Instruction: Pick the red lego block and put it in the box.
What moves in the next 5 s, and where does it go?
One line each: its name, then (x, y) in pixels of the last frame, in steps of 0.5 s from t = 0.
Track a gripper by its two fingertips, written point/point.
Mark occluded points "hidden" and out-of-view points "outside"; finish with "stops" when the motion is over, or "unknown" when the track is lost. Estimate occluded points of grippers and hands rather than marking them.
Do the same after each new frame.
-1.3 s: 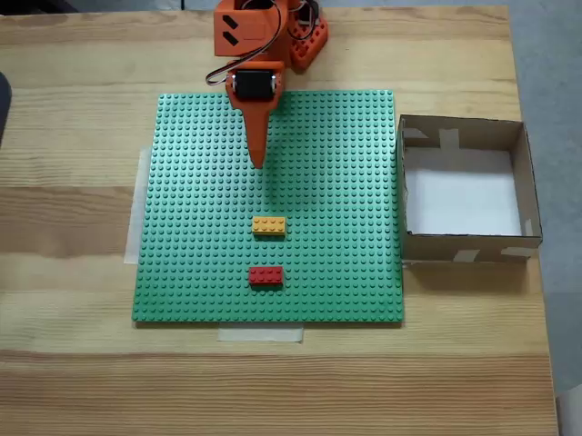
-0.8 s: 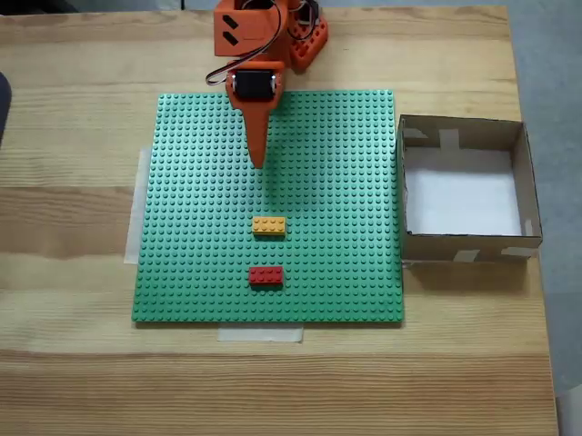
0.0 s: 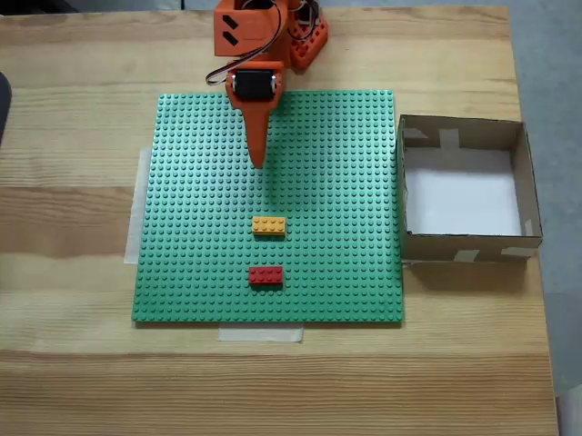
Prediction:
gripper: (258, 173)/(258, 173) (258, 173)/(258, 173) (258, 173)/(258, 173) (258, 173)/(258, 173) (258, 173)/(258, 173) (258, 173)/(258, 173) (258, 173)/(258, 173) (256, 169)/(256, 169) (259, 158)/(259, 158) (254, 176)/(254, 176) (259, 213)/(258, 222)

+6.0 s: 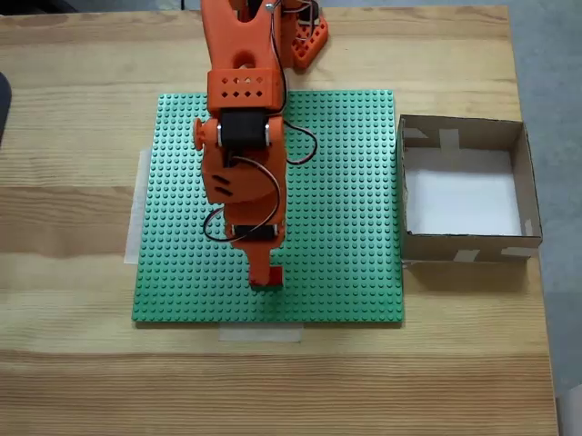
red lego block: (266, 275) (266, 275) (266, 275) (264, 273) (246, 262) (269, 220) (368, 164) (397, 148) (422, 150) (450, 153) (472, 160)
gripper: (268, 255)/(264, 285) (269, 272)/(266, 300) (268, 275)/(265, 303) (268, 275)/(267, 287) (252, 270)/(251, 280) (257, 235)/(255, 243) (382, 166)/(386, 171) (393, 154)/(398, 159) (435, 135)/(443, 139) (455, 146)/(463, 150) (483, 157)/(492, 163)

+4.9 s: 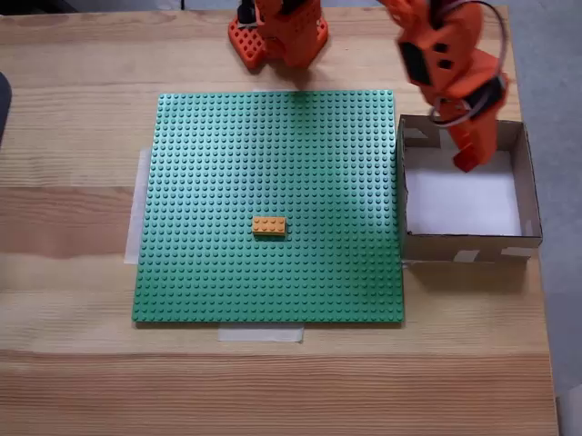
red lego block: (472, 155) (474, 176) (474, 195) (473, 200) stops
gripper: (475, 158)/(483, 163) (478, 179)/(487, 186) (479, 199)/(488, 206) (472, 199)/(488, 212) (497, 171)/(499, 172) (404, 147)/(405, 147) (280, 158)/(280, 158) (261, 174)/(261, 174) (254, 174)/(254, 174) stops

